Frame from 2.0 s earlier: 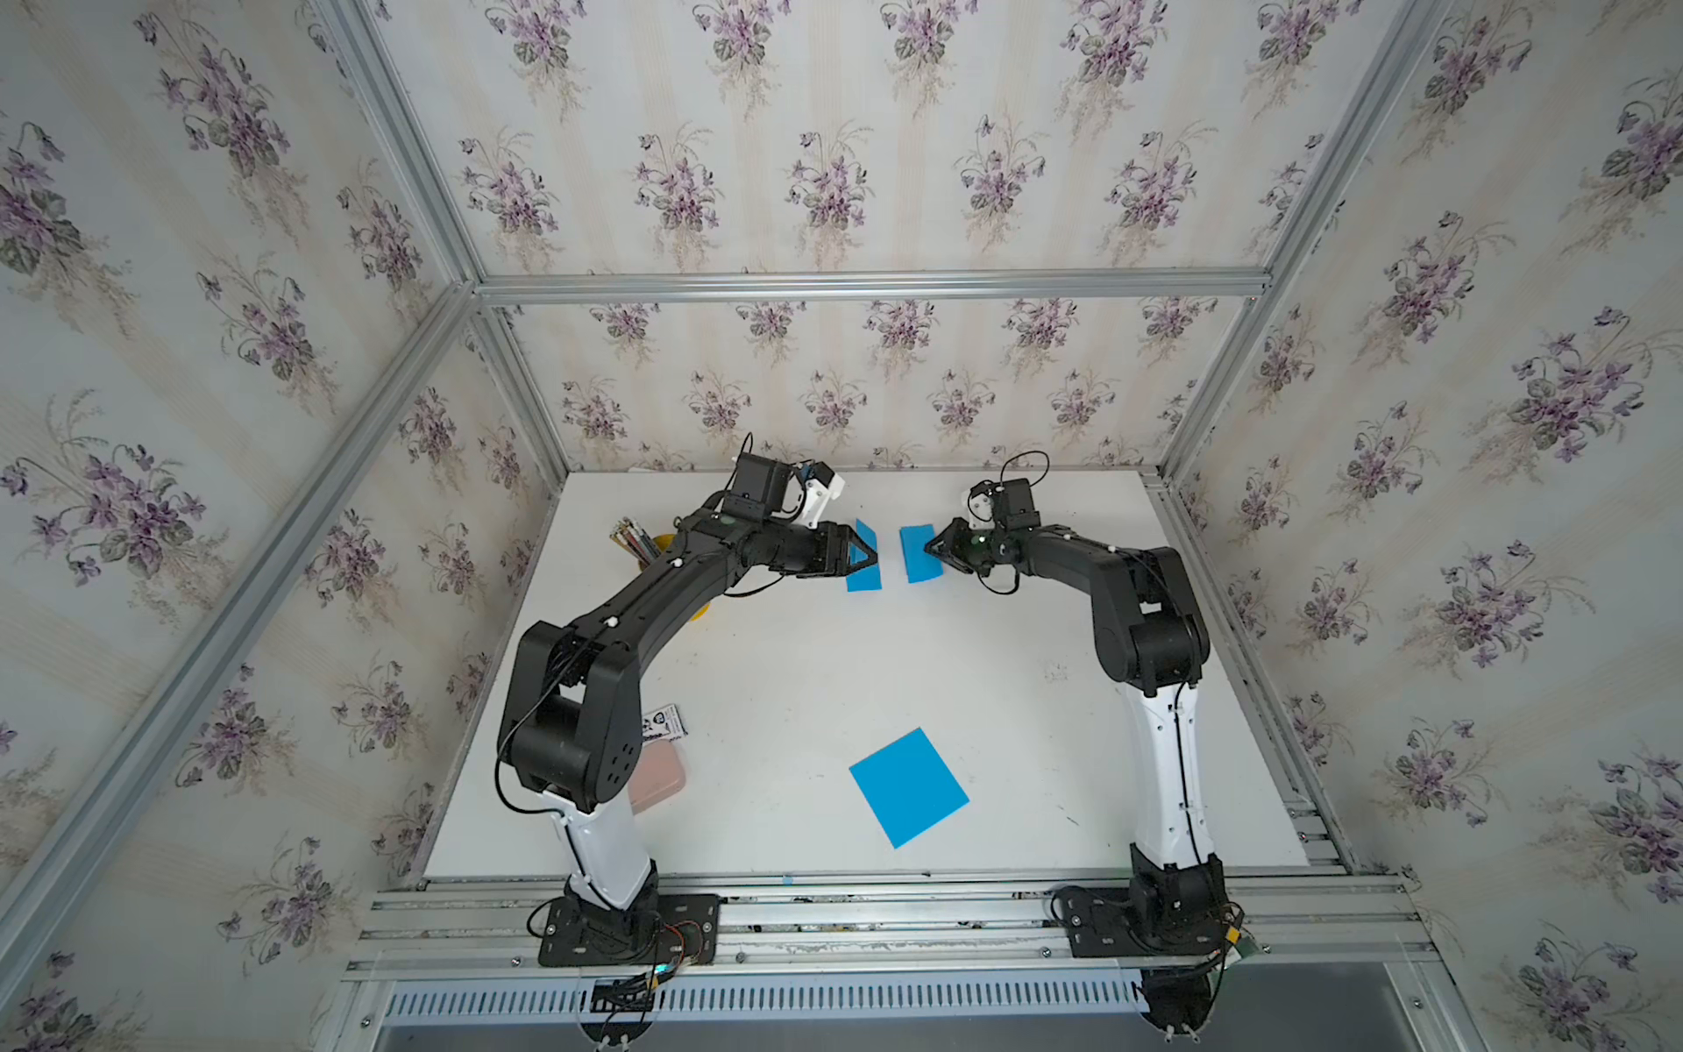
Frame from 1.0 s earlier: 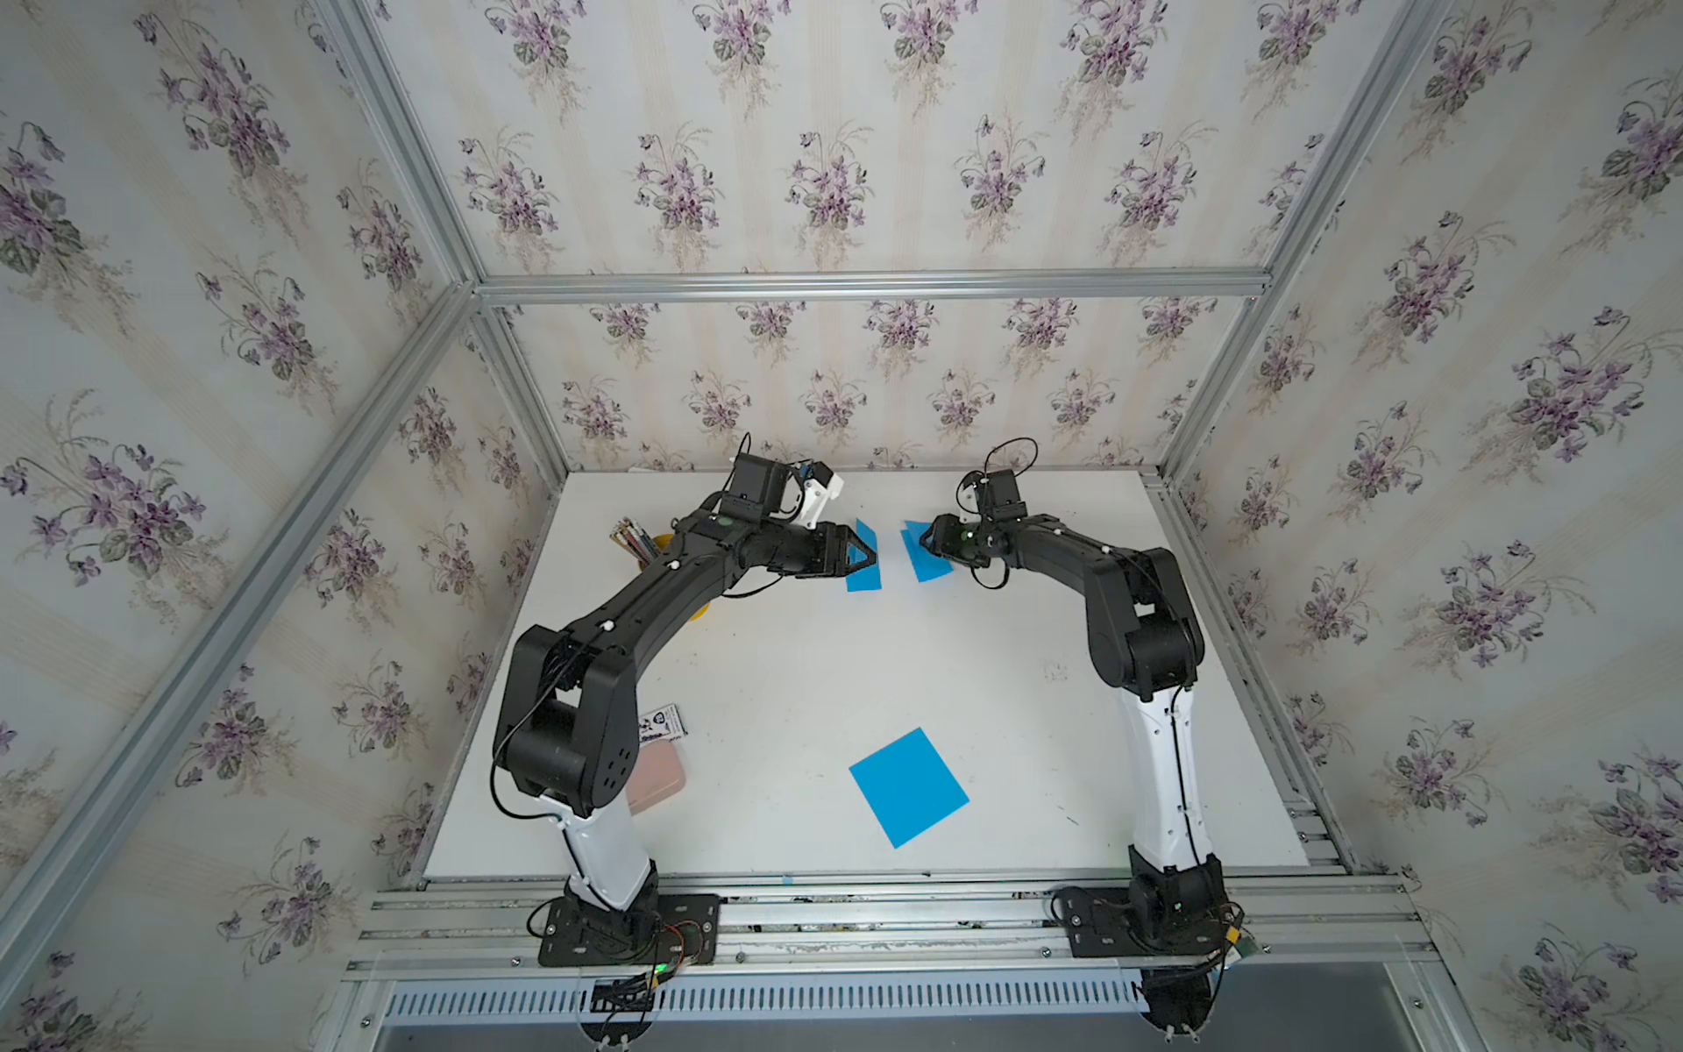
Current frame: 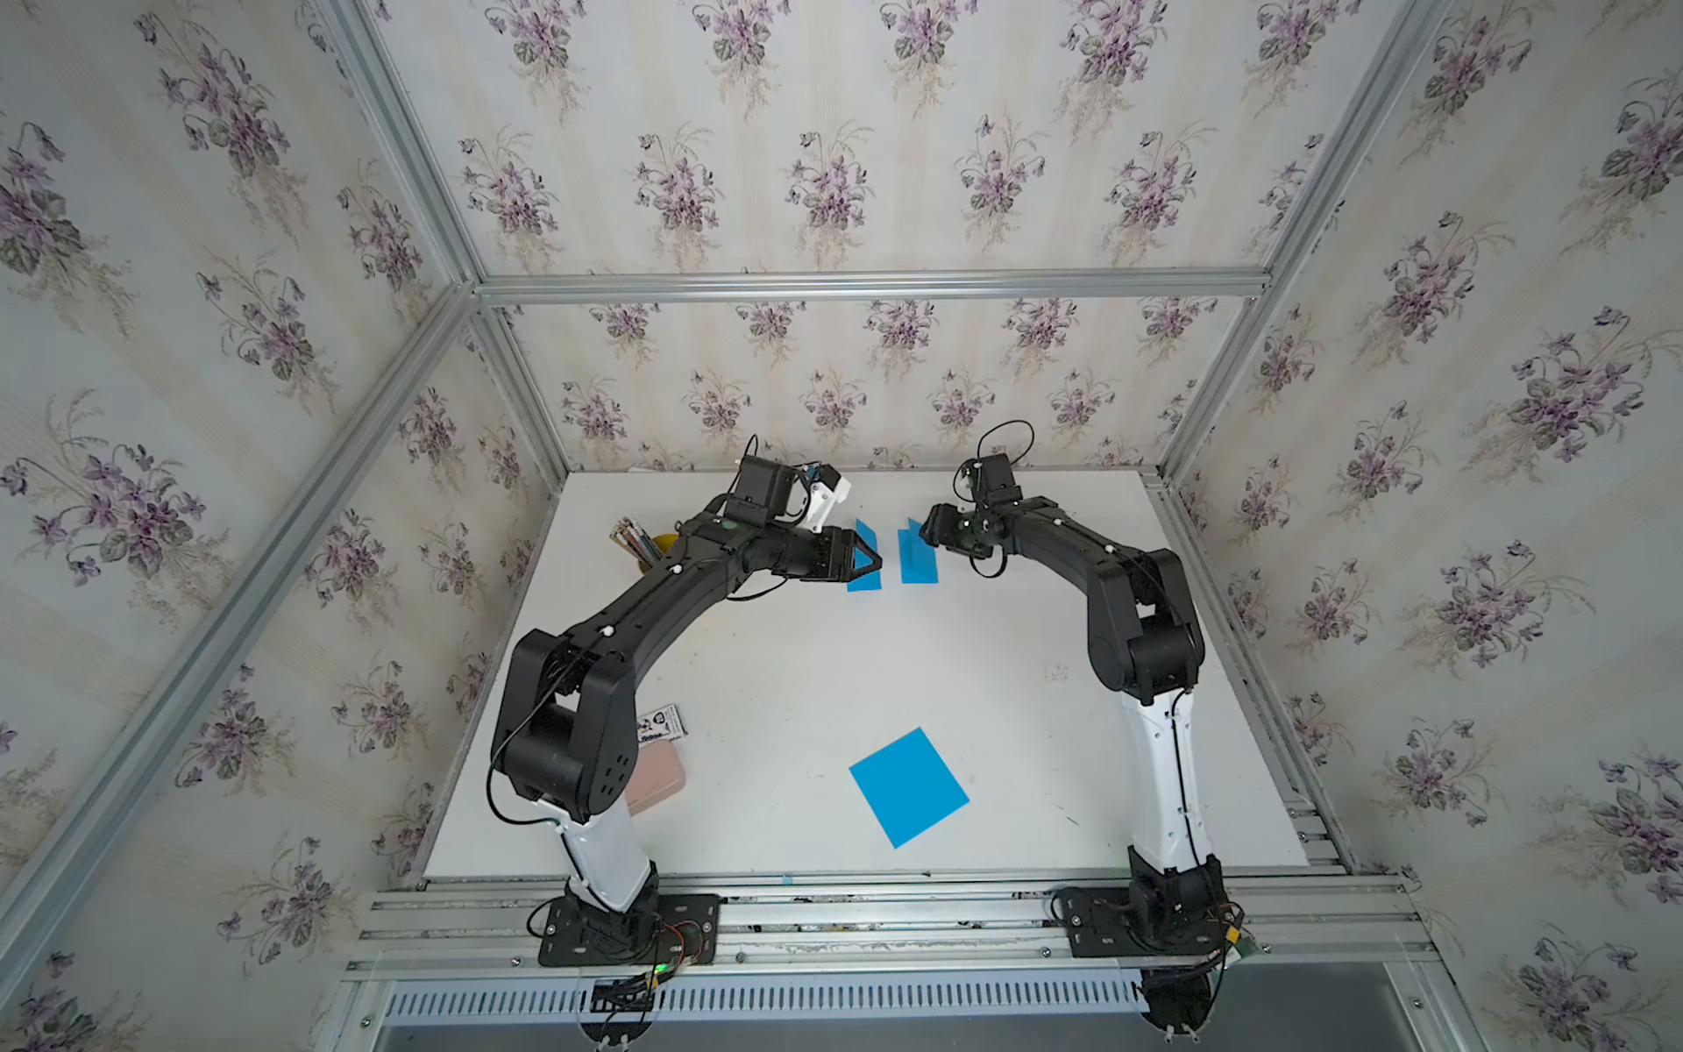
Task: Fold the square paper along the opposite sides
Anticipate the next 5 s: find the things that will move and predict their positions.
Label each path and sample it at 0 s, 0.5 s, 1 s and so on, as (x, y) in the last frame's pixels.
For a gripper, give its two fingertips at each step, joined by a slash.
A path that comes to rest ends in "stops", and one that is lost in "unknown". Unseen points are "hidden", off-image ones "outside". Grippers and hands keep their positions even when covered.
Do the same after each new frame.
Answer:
blue square paper: (910, 786) (910, 786) (910, 786) (907, 763) (901, 704) (898, 689) (890, 682) (879, 680) stops
robot's left gripper: (854, 563)/(879, 563) (887, 705)/(912, 723) (893, 769)/(916, 796) (876, 722)/(898, 751) (853, 668)/(884, 679) (858, 652)/(892, 659) (862, 672)/(892, 677) (844, 695)/(875, 699) (828, 661)/(866, 664) (826, 685)/(866, 688) (840, 689)/(868, 690)
robot's right gripper: (920, 533)/(948, 541) (953, 562)/(983, 566) (963, 580)/(993, 583) (960, 576)/(990, 579) (967, 602)/(995, 607) (941, 690)/(969, 696) (897, 668)/(920, 673) (895, 641)/(919, 646) (907, 619)/(933, 622) (892, 685)/(916, 686) (874, 676)/(895, 677)

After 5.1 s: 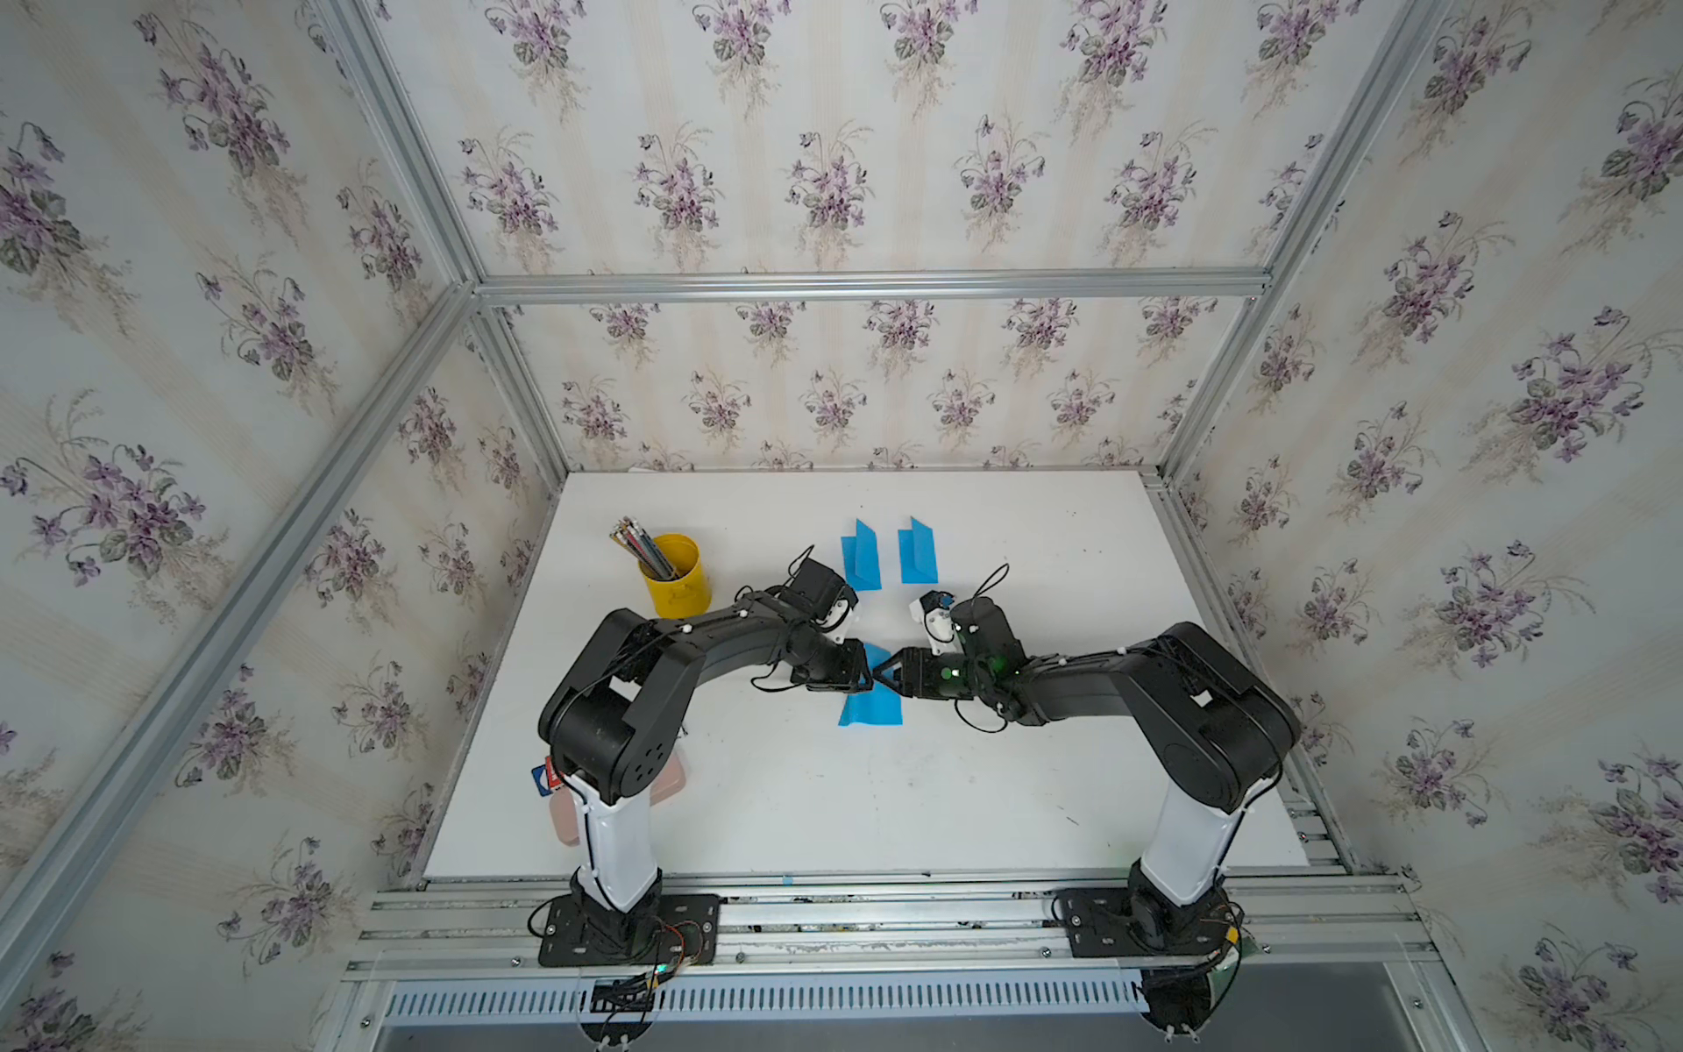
blue square paper: (873, 684) (863, 668) (890, 602) (894, 588) (893, 583) (900, 577) (905, 567) (914, 547) stops
robot's left gripper: (847, 691)/(867, 692) (851, 668)/(863, 668) (878, 600)/(890, 599) (886, 592)/(898, 590) (885, 588)/(892, 587) (894, 582)/(902, 581) (889, 574)/(904, 572) (861, 556)/(880, 550) (872, 550)/(878, 547) stops
robot's right gripper: (875, 674)/(896, 676) (909, 631)/(929, 635) (914, 586)/(926, 596) (909, 578)/(911, 582) (918, 572)/(921, 579) (910, 569)/(911, 574) (917, 567)/(918, 567) (932, 536)/(932, 536) (934, 537)/(934, 537) (942, 538)/(942, 538) (959, 542)/(965, 546)

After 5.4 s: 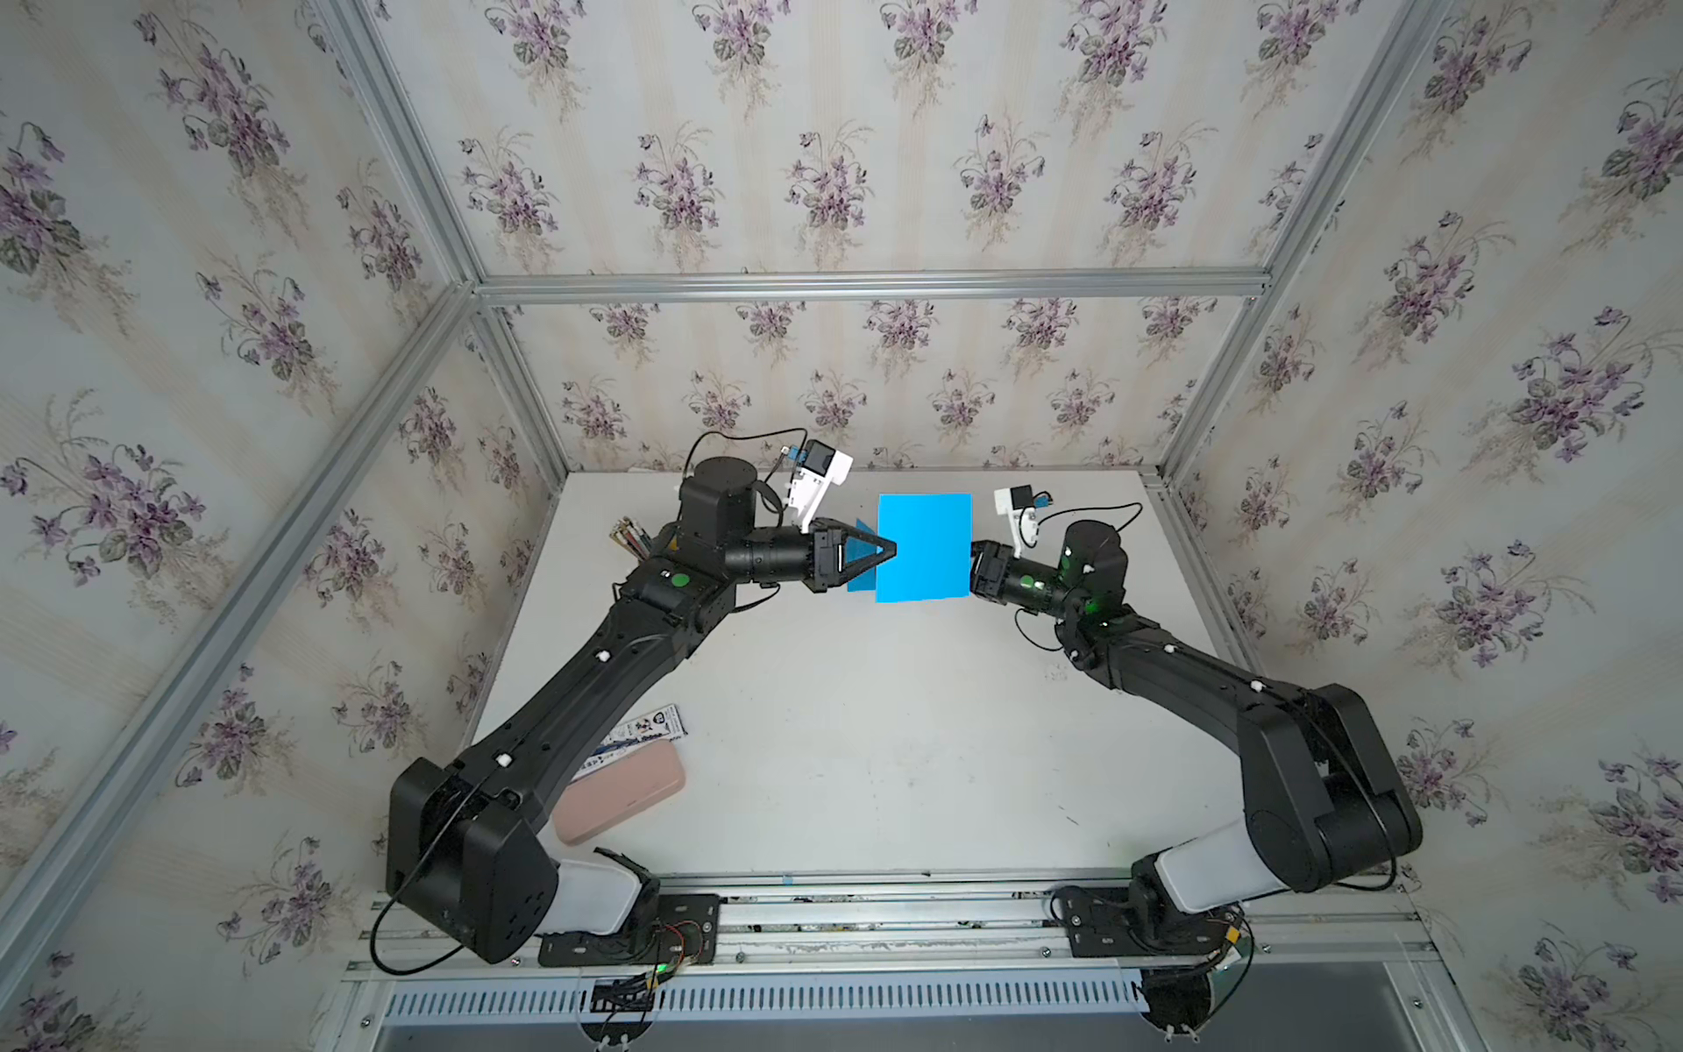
blue square paper: (923, 547) (907, 552) (910, 552) (894, 550) (897, 541) (896, 532) stops
robot's right gripper: (932, 552)/(937, 556) (944, 549)/(942, 550) (906, 553)/(907, 545) (931, 539)/(938, 534) (927, 541)/(937, 545) (934, 543)/(931, 538) (901, 537)/(894, 533) (881, 550)/(875, 547) stops

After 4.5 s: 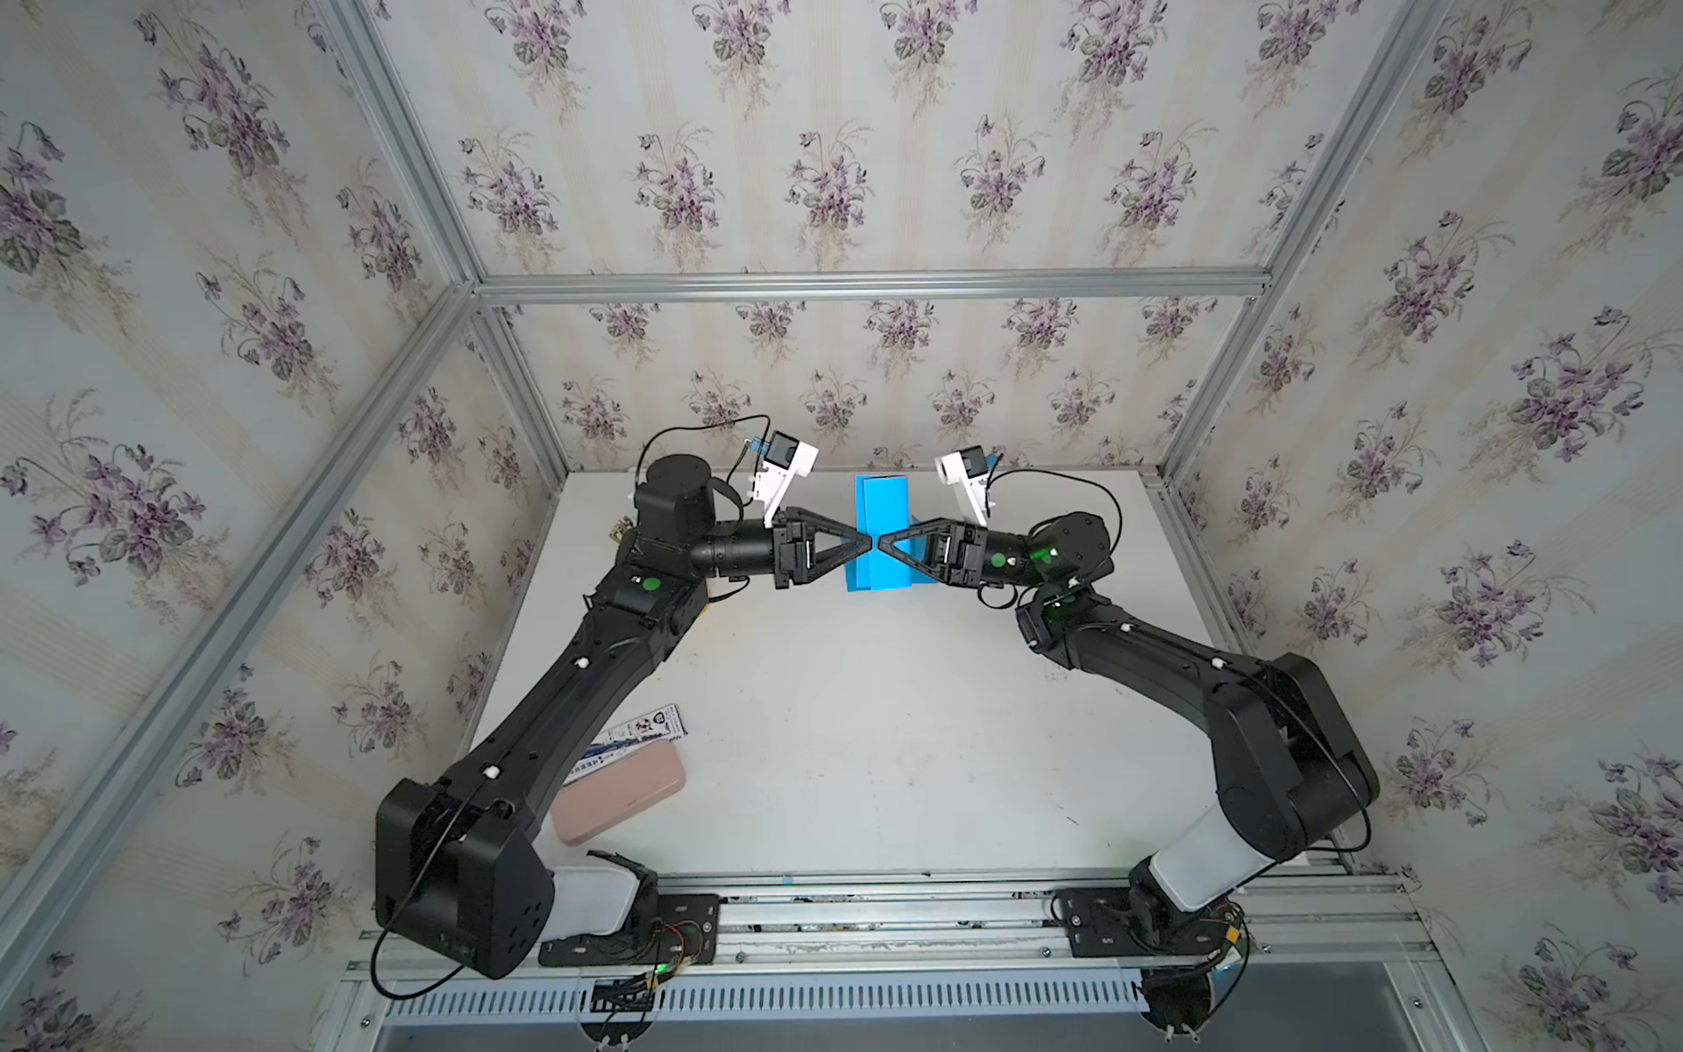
robot's right gripper: (879, 543)/(876, 541) (877, 546)/(874, 543) (878, 551)/(873, 546) (891, 559)/(879, 552) (894, 555)/(886, 551) (890, 554)/(885, 551) (887, 554)/(883, 552) (885, 557)/(881, 555) (888, 562)/(879, 557) (900, 566)/(885, 561) (900, 573)/(893, 571)

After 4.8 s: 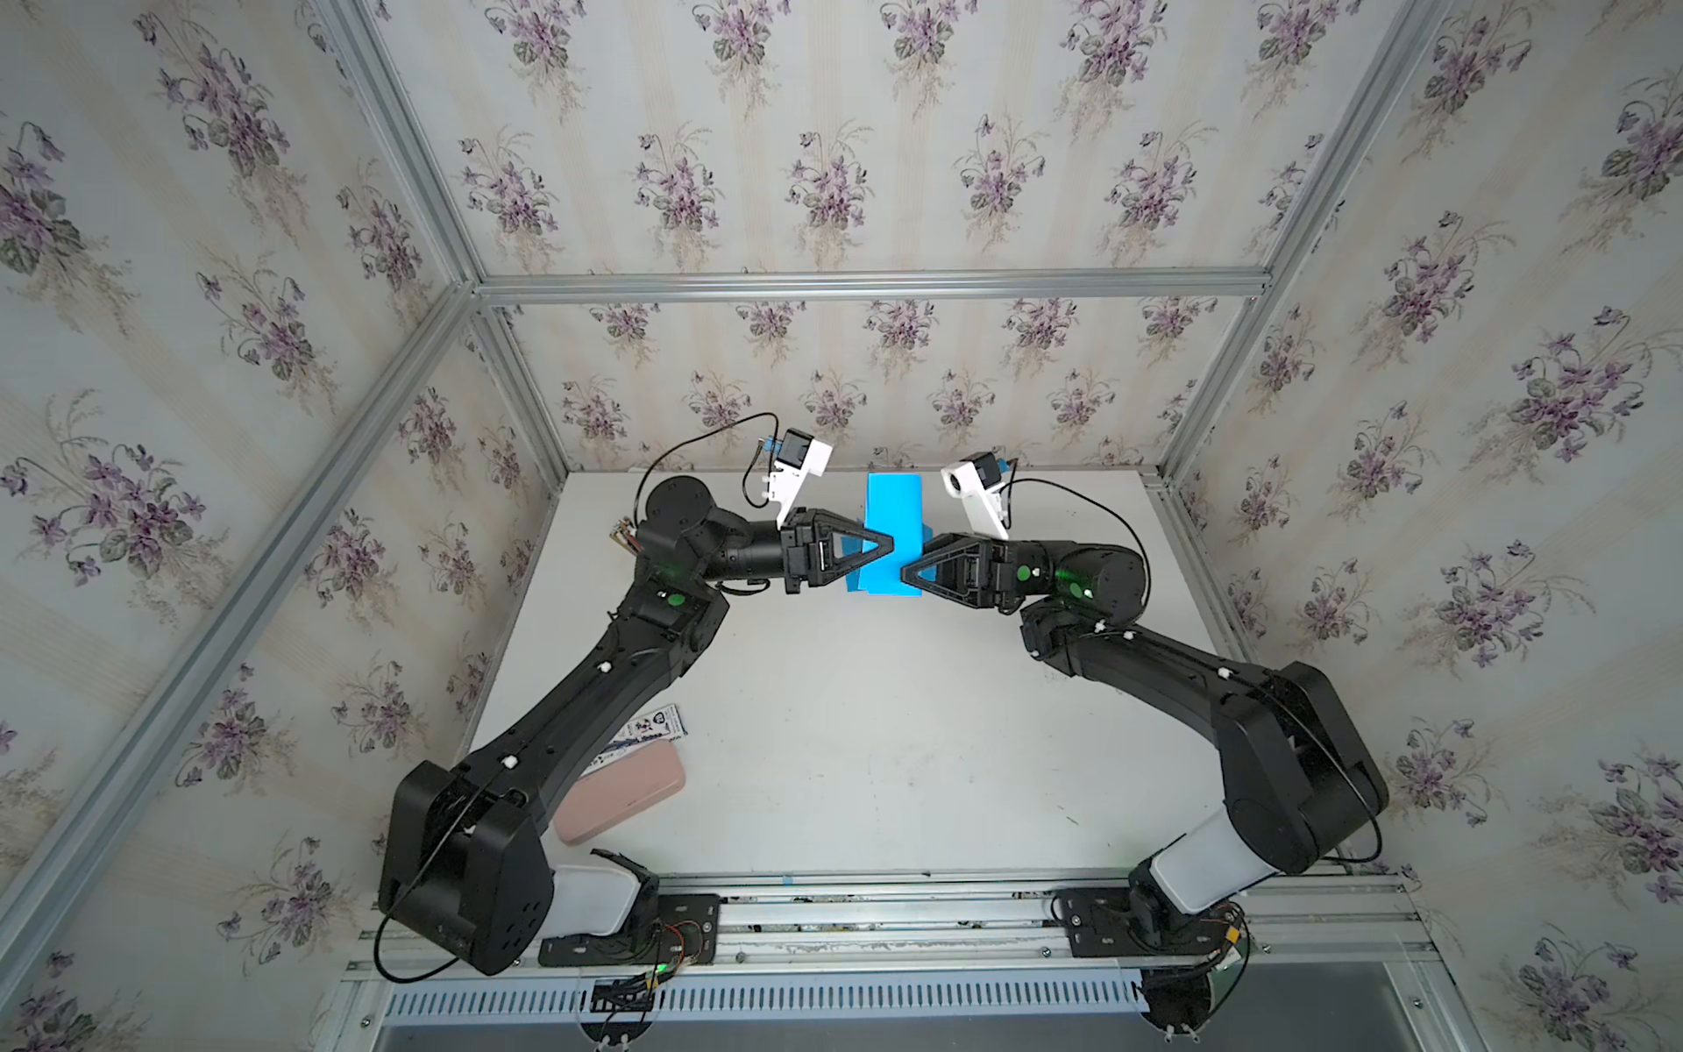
blue square paper: (891, 534) (891, 537) (889, 537) (889, 543) (893, 552) (894, 558) (894, 558) (878, 603) (848, 690) (844, 700) (853, 712)
robot's left gripper: (889, 541)/(889, 543) (894, 544)/(894, 548) (891, 550)/(891, 551) (887, 561)/(887, 561) (890, 570)/(890, 570) (889, 566)/(891, 573) (886, 550)/(887, 552) (881, 579)/(882, 579) (851, 691)/(851, 691) (842, 694)/(843, 694) (853, 706)/(855, 706)
robot's right gripper: (903, 573)/(890, 568) (898, 573)/(893, 571) (895, 571)/(892, 570) (909, 570)/(896, 563) (903, 558)/(896, 554) (901, 557)/(900, 557) (900, 557)/(899, 557) (926, 567)/(922, 562) (903, 678)/(911, 670) (874, 698)/(879, 692) (854, 702)/(855, 701)

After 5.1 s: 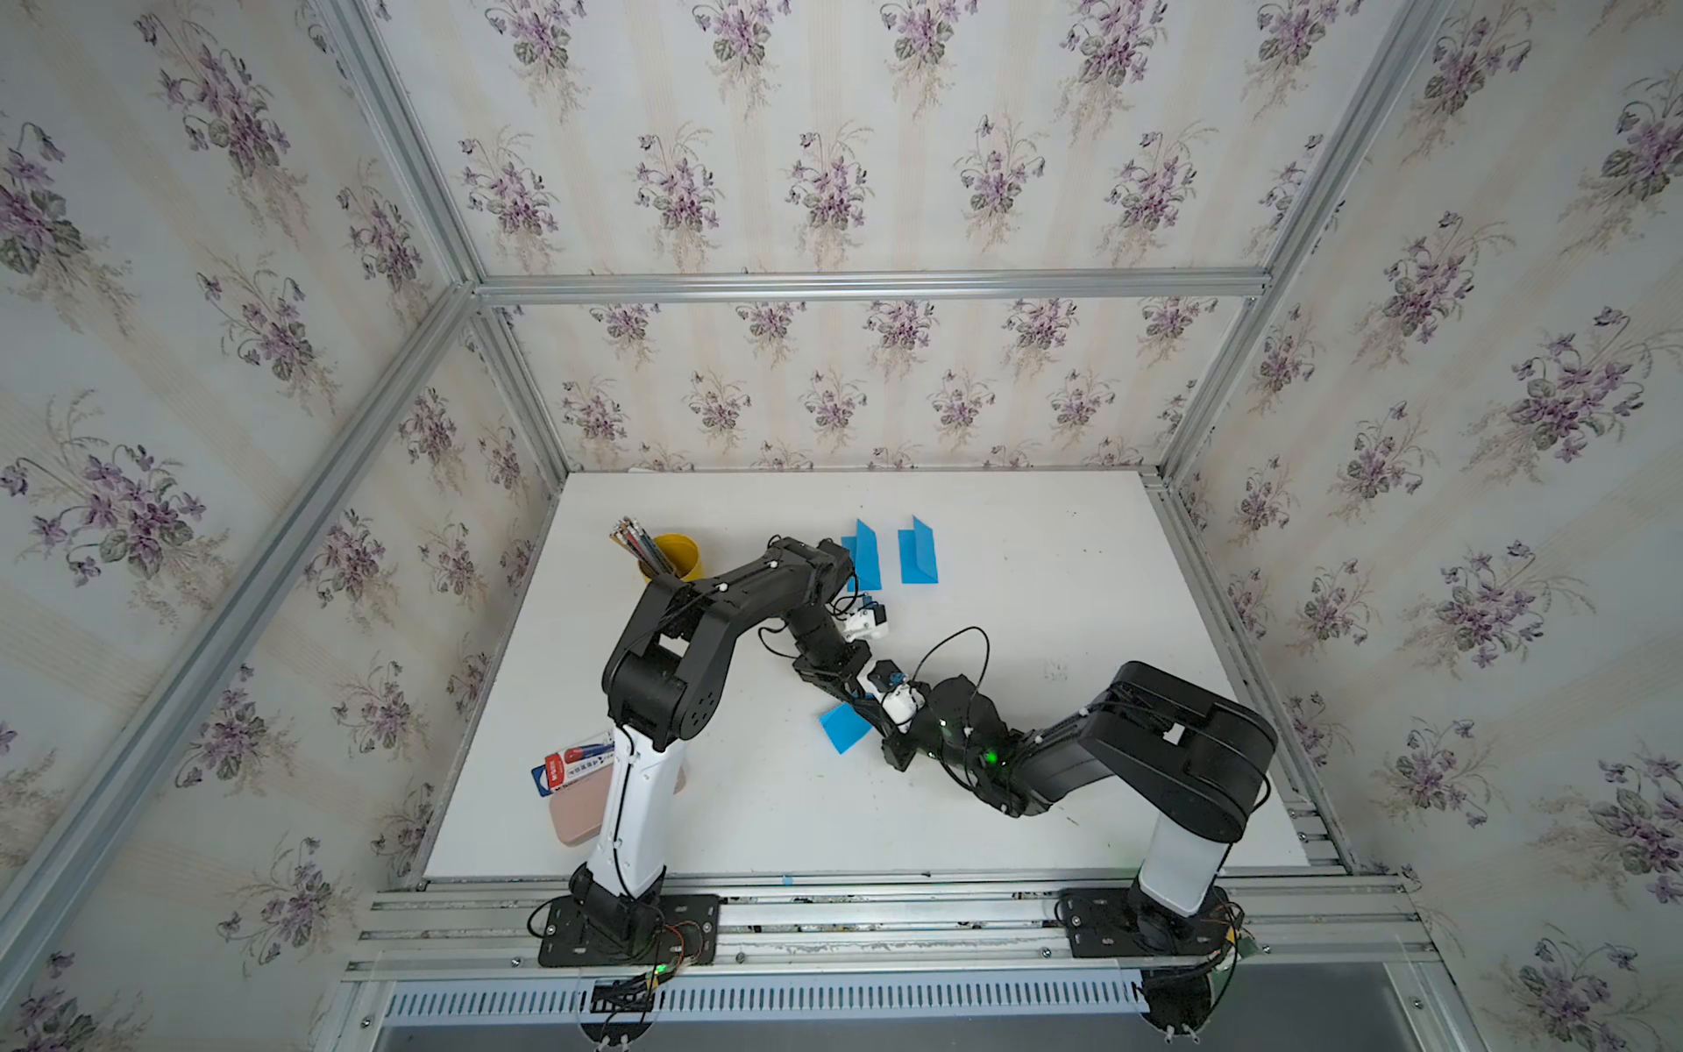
blue square paper: (855, 715) (860, 713) (859, 717) (857, 721) (859, 721) (858, 724) (862, 721) (871, 718) (882, 721) (888, 724) (897, 729)
robot's left gripper: (858, 705)/(861, 706) (865, 705)/(869, 705) (855, 715)/(857, 715) (853, 716)/(860, 716) (858, 722)/(859, 722) (853, 723)/(855, 724) (845, 725)/(860, 726) (847, 706)/(859, 709) (881, 712)/(890, 715) (880, 734)/(888, 738) (890, 751)/(896, 753)
robot's right gripper: (855, 706)/(856, 704) (865, 717)/(866, 716) (865, 706)/(866, 705) (867, 718)/(868, 716) (876, 719)/(877, 718) (867, 712)/(868, 711) (869, 715)/(870, 714) (881, 705)/(882, 704) (893, 707)/(894, 706) stops

